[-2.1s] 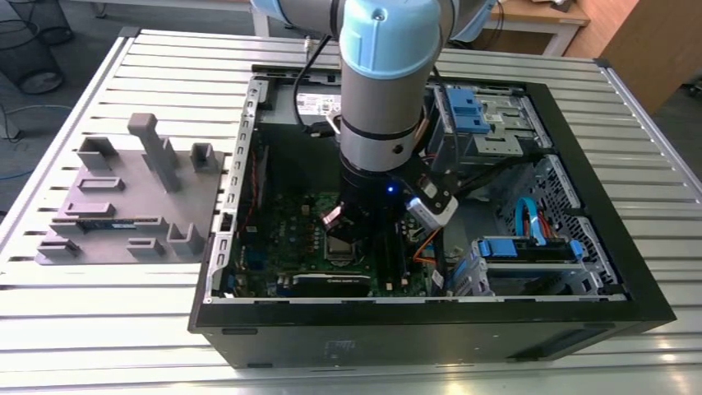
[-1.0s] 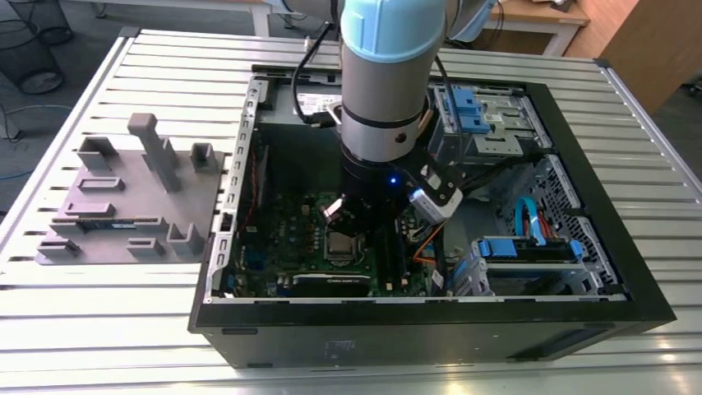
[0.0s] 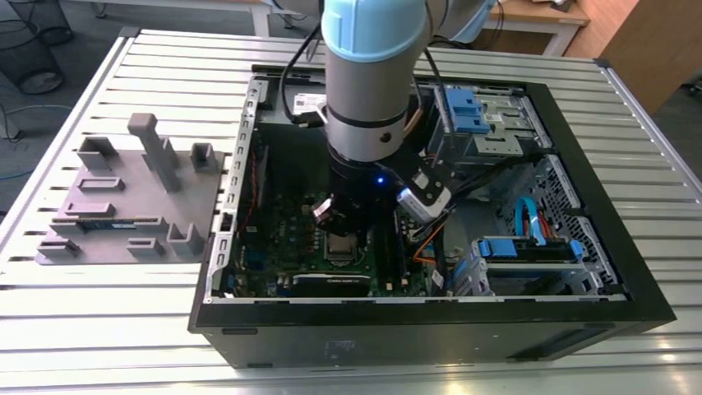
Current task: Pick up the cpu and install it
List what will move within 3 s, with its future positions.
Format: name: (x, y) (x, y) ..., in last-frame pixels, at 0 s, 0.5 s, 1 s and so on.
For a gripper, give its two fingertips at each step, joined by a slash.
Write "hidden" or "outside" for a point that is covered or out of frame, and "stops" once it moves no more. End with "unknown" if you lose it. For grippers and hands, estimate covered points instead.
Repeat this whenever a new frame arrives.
gripper: (363, 250)/(363, 250) (360, 249)/(360, 249) (361, 245)/(361, 245) (361, 241)/(361, 241) (358, 241)/(358, 241) stops

